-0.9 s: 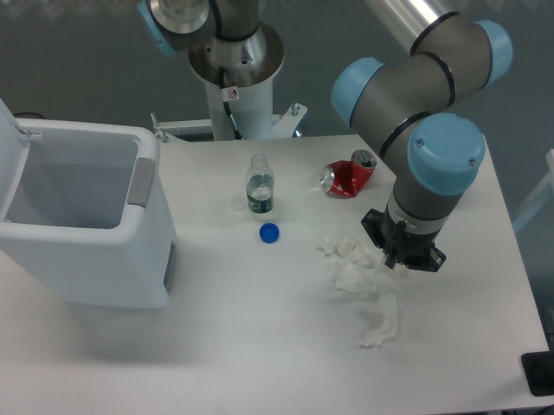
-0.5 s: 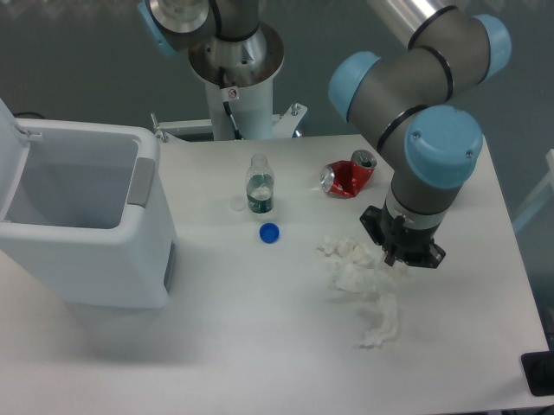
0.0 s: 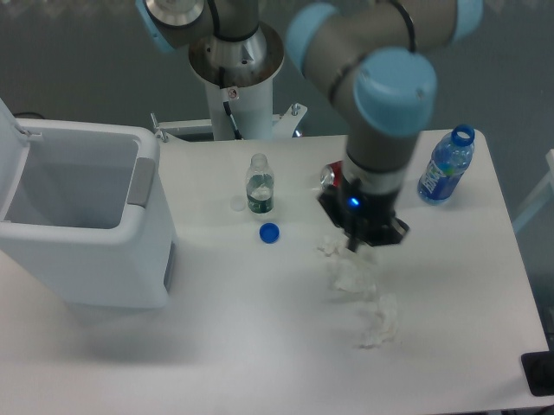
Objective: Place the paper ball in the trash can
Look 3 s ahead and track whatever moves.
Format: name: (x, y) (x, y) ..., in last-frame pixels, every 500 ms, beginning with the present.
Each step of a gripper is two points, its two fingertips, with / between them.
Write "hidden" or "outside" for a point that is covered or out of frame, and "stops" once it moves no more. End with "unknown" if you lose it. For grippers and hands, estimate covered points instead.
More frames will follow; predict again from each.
white crumpled paper ball: (355, 261) (264, 229) (143, 188) (80, 188) hidden hidden hidden
gripper: (357, 243)/(357, 243) (267, 212)/(267, 212) (139, 163)/(139, 163) (77, 169)/(62, 158) (100, 182)/(52, 145) (282, 196)/(231, 170) (370, 245)/(325, 217)

